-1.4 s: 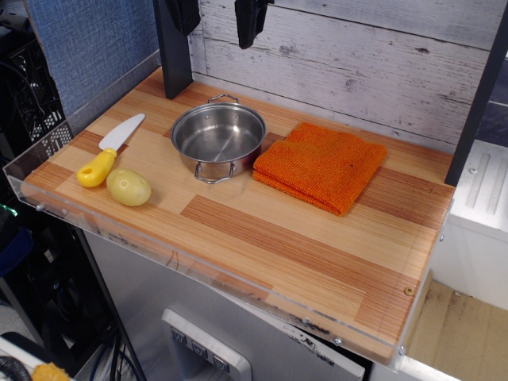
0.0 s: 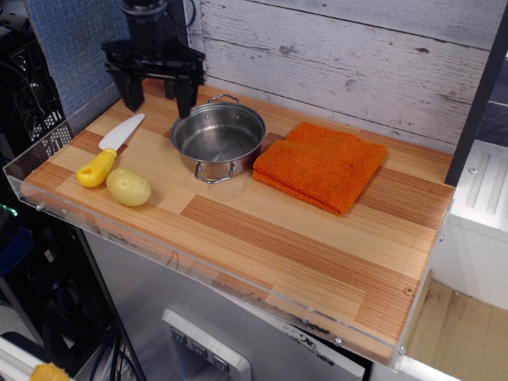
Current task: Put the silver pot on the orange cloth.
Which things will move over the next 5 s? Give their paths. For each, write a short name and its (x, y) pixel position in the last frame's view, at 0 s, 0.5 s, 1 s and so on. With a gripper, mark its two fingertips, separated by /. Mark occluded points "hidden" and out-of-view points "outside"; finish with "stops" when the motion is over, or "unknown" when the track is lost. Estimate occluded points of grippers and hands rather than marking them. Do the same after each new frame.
silver pot: (219, 141) (219, 141) (219, 141) (219, 141) (227, 142) (233, 141) (246, 117) (300, 72) (337, 93) (323, 131) (325, 156)
black robot gripper: (133, 110)/(183, 117) (164, 111)/(212, 120) (170, 117)/(217, 127) (169, 133)/(217, 144) (177, 143)/(204, 149) (183, 144)/(193, 145) (193, 113)/(204, 114) (245, 70)/(256, 71) (279, 85)/(291, 87) (267, 123)/(279, 125) (269, 146)/(281, 148)

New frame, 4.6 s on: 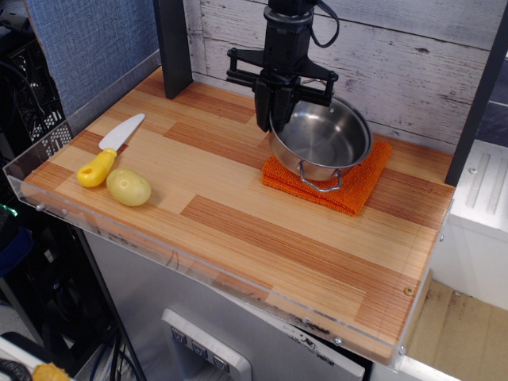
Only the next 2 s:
silver pot: (321, 139) (324, 156) (323, 161) (319, 162) (318, 162)
black robot gripper: (264, 131)/(277, 133) (268, 148)/(281, 150) (264, 158)/(279, 160) (243, 114)/(291, 126) (232, 24)/(294, 37)

